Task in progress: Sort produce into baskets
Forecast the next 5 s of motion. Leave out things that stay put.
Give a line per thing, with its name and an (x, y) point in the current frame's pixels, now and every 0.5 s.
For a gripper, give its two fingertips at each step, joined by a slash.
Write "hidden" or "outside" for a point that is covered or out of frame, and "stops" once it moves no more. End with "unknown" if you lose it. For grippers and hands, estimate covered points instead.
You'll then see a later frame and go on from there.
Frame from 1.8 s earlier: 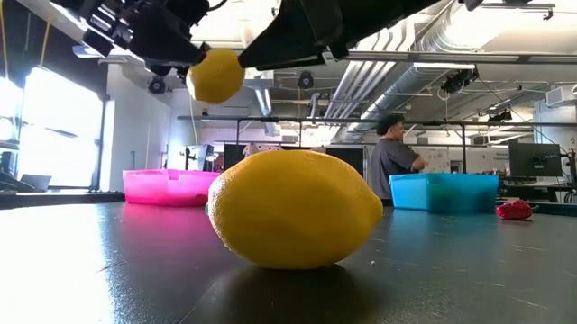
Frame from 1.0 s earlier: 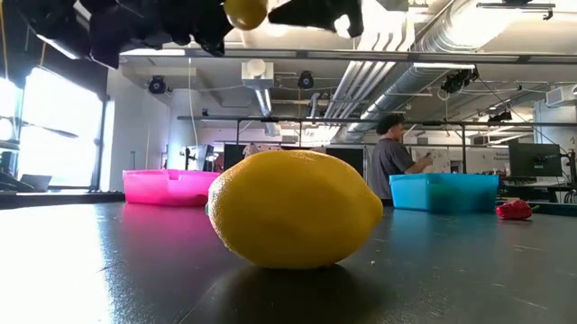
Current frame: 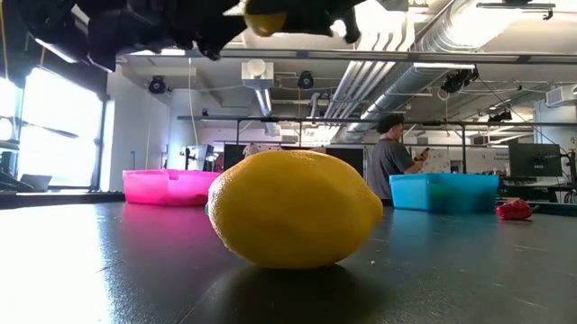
yellow lemon: (264, 14) (342, 78) (421, 142) (445, 166) hidden hidden hidden hidden hidden hidden hidden
left gripper: (240, 0)/(245, 22) (231, 21)/(240, 40) (222, 43)/(235, 59) (220, 47)/(234, 62) (220, 47)/(234, 62) (220, 47)/(234, 62) (225, 64)/(230, 70) (226, 79)/(228, 83) (225, 89)/(227, 93) (225, 92)/(227, 95) (204, 87)/(206, 90)
right gripper: (246, 9)/(269, 25) (333, 79)/(347, 85) (420, 150)/(426, 145) (447, 174)/(453, 168) (448, 181)/(454, 177) (438, 171)/(447, 165) (437, 170)/(443, 167) (405, 158)/(409, 157) (403, 153)/(408, 152) (460, 161)/(465, 159) (486, 167)/(493, 166)

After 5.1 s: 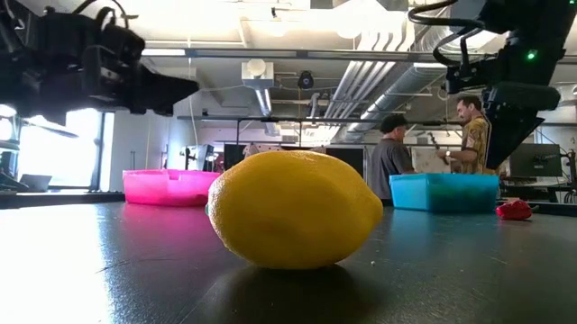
red pepper: (515, 210) (515, 210) (515, 210) (515, 210) (515, 210) (477, 195) (321, 132) (271, 87) (217, 53) (198, 45) (198, 47)
left gripper: (197, 85)/(198, 88) (194, 86)/(196, 90) (194, 91)/(196, 94) (194, 96)/(196, 100) (194, 96)/(196, 100) (193, 96)/(195, 99) (188, 92)/(191, 96) (191, 94)/(198, 99) (197, 71)/(206, 83) (199, 58)/(206, 69) (200, 57)/(204, 65)
right gripper: (488, 167)/(495, 167) (514, 190)/(503, 186) (513, 194)/(500, 189) (505, 193)/(494, 188) (512, 215)/(500, 209) (473, 200)/(469, 195) (316, 129)/(322, 129) (264, 81)/(270, 82) (209, 43)/(215, 46) (191, 34)/(197, 37) (191, 33)/(202, 43)

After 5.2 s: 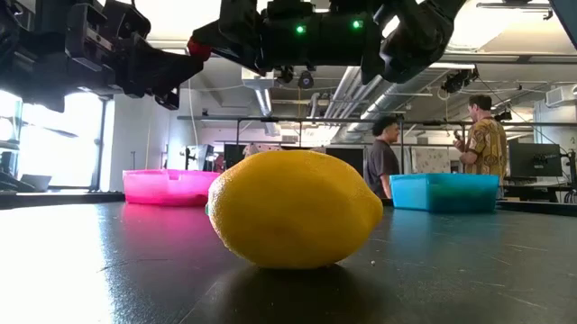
red pepper: (199, 48) (209, 72) hidden hidden hidden hidden hidden hidden hidden hidden hidden
left gripper: (201, 58)/(204, 65) (209, 86)/(212, 87) (197, 119)/(201, 121) (185, 153)/(191, 154) (173, 187)/(180, 187) (176, 168)/(182, 167) (180, 139)/(183, 136) (179, 123)/(182, 122) (178, 118)/(181, 117) (176, 112)/(179, 113) (176, 110)/(179, 112)
right gripper: (192, 34)/(207, 47) (225, 38)/(216, 42) (230, 43)/(220, 48) (234, 47)/(224, 54) (238, 52)/(227, 59) (267, 104)/(259, 105) (302, 166)/(292, 163) (315, 191)/(305, 187) (318, 197)/(309, 194) (320, 203)/(314, 200) (316, 191)/(310, 188)

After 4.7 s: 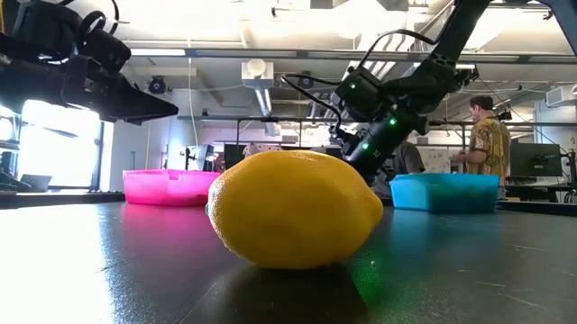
small green vegetable: hidden hidden hidden hidden hidden hidden (242, 124) (236, 115) (234, 113) hidden hidden
left gripper: (176, 110)/(179, 112) (176, 110)/(179, 112) (176, 111)/(179, 112) (176, 111)/(179, 112) (176, 111)/(179, 112) (173, 113)/(175, 116) (175, 95)/(174, 99) (208, 88)/(197, 100) (234, 100)/(223, 118) outside outside
right gripper: (321, 205)/(316, 202) (312, 181)/(307, 179) (314, 177)/(306, 174) (319, 203)/(311, 200) (316, 206)/(312, 203) (287, 175)/(284, 172) (239, 130)/(243, 125) (234, 120)/(238, 115) (233, 118)/(237, 113) (237, 110)/(243, 112) (242, 100)/(250, 111)

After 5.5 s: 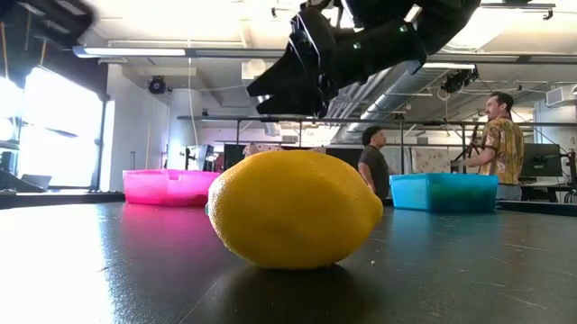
yellow lemon: (294, 210) (294, 210) (294, 210) (294, 210) (294, 210) (294, 210) (294, 210) (294, 210) (292, 206) (342, 148) (385, 133)
left gripper: outside outside outside (90, 40)/(96, 47) (137, 39)/(141, 45) (176, 41)/(178, 46) (181, 42)/(183, 47) (180, 44)/(182, 49) (180, 54)/(182, 58) (189, 64)/(191, 68) (191, 66)/(193, 70)
right gripper: (247, 90)/(257, 109) (249, 96)/(259, 112) (252, 102)/(261, 115) (261, 111)/(270, 119) (283, 106)/(291, 112) (306, 45)/(312, 85) (300, 40)/(315, 101) (277, 113)/(303, 146) (273, 205)/(303, 197) (336, 165)/(350, 154) (383, 147)/(387, 140)

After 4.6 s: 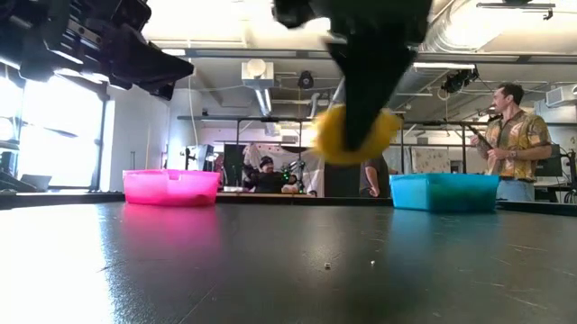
yellow lemon: (355, 134) (392, 138) (424, 162) (446, 168) (450, 170) (453, 171) (456, 173) (469, 174) (470, 176) (463, 176) (462, 174)
blue plastic basket: (444, 193) (444, 193) (444, 193) (444, 193) (445, 193) (445, 193) (445, 193) (457, 193) stops
left gripper: (191, 66)/(193, 70) (191, 66)/(193, 70) (192, 66)/(193, 70) (191, 69)/(192, 74) (191, 71)/(192, 76) (191, 72)/(191, 77) (190, 74)/(191, 79) stops
right gripper: (352, 150)/(362, 141) (388, 151)/(393, 144) (417, 170)/(424, 164) (439, 175)/(453, 169) (441, 171)/(452, 167) (443, 167)/(450, 164) (444, 164)/(449, 162) (459, 173)/(464, 171) (470, 166)/(473, 164) (463, 167)/(467, 166) (444, 159)/(447, 157)

